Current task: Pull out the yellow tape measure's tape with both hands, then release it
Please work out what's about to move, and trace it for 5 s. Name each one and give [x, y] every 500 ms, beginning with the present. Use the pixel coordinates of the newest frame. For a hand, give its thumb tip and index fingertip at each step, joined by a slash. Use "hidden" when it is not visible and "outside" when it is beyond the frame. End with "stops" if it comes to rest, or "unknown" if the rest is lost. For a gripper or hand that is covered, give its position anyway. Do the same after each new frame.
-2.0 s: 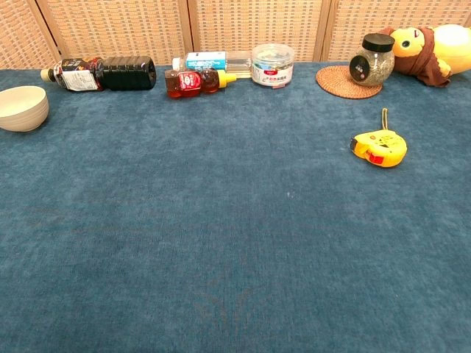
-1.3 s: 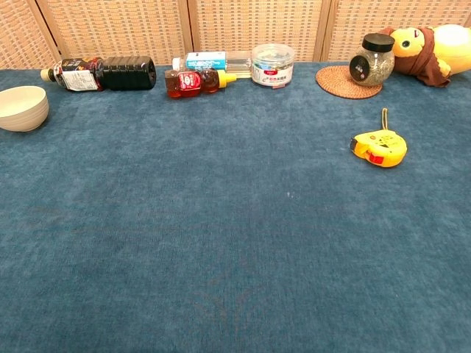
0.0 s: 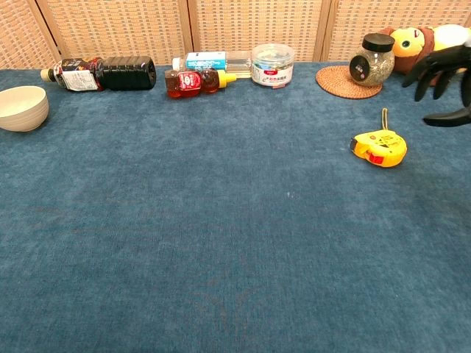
yellow tape measure: [380, 148] [380, 148] [380, 148] [380, 148] [380, 146] [376, 150] [378, 133] [379, 136] [341, 125] [311, 120] [303, 122]
left robot hand: outside outside outside outside outside outside outside outside [107, 90]/[100, 82] [141, 84]/[134, 77] [180, 75]/[173, 83]
right robot hand: [425, 120]/[403, 85] [389, 122]/[372, 95] [390, 146]/[372, 116] [388, 155]/[372, 125] [389, 162]/[377, 131] [378, 163]/[372, 133] [381, 148]/[376, 117] [384, 154]/[375, 117] [347, 146]/[337, 103] [317, 143]/[308, 97] [307, 144]/[299, 99]

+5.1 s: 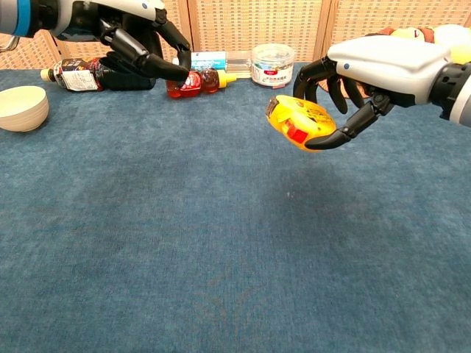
yellow tape measure: [302, 123] [300, 124] [301, 121] [300, 121] [297, 121] [295, 119] [291, 117] [286, 116] [288, 115] [293, 113] [298, 111]
left robot hand: [187, 74]/[180, 85] [215, 71]/[204, 93] [218, 83]/[220, 93] [222, 93]/[242, 90] [235, 91]/[256, 90] [244, 92]/[265, 92] [251, 92]/[271, 90] [256, 95]/[275, 89] [256, 92]/[275, 88] [250, 88]/[268, 87] [244, 86]/[258, 88]
right robot hand: [306, 145]/[298, 100] [304, 146]/[296, 101] [305, 144]/[298, 99] [305, 143]/[297, 98] [302, 143]/[295, 98] [299, 142]/[293, 96] [295, 140]/[289, 93] [291, 139]/[286, 93] [292, 137]/[286, 92] [296, 135]/[291, 91] [302, 132]/[297, 90]

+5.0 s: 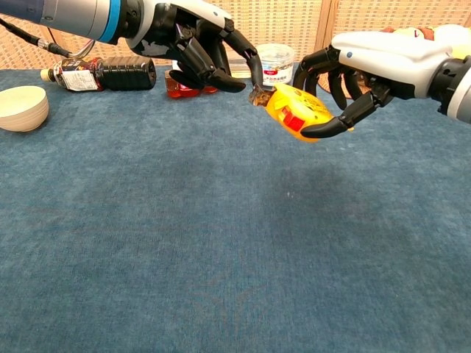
yellow tape measure: [298, 111] [297, 105] [299, 100] [309, 102] [334, 115] [361, 125] [385, 125] [395, 124] [390, 122] [375, 120] [372, 119]
left robot hand: [244, 86]/[258, 88] [245, 83]/[251, 84] [247, 80]/[249, 79] [242, 78]/[244, 76] [212, 82]/[216, 79] [177, 95]/[182, 89] [140, 101]/[146, 93] [115, 102]/[123, 93] [133, 101]/[141, 91] [182, 102]/[188, 93] [204, 101]/[218, 88]
right robot hand: [302, 132]/[297, 90] [301, 126]/[298, 84] [304, 122]/[300, 80] [314, 123]/[310, 81] [340, 136]/[333, 94] [367, 145]/[358, 104] [390, 143]/[380, 105] [400, 142]/[391, 104] [394, 140]/[385, 101] [378, 138]/[370, 98] [376, 137]/[368, 97]

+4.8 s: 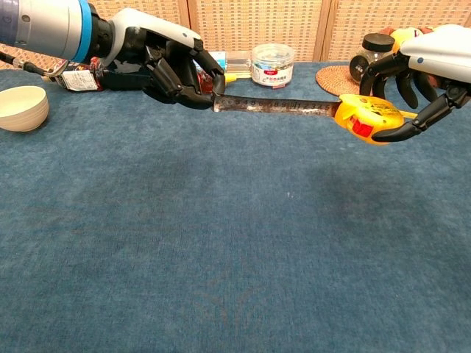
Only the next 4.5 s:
yellow tape measure: [369, 118] [375, 119] [382, 130] [385, 146] [383, 158] [382, 163] stops
left robot hand: [212, 103]/[217, 96] [192, 98]/[219, 78] [145, 79]/[183, 51] [85, 68]/[126, 33] [60, 72]/[100, 37] [25, 71]/[59, 40] outside outside outside outside
right robot hand: [373, 137]/[365, 96] [379, 138]/[372, 98] [386, 147]/[379, 110] [388, 159]/[381, 124] [388, 161]/[372, 117] [395, 132]/[388, 97] [431, 101]/[442, 80] outside outside outside

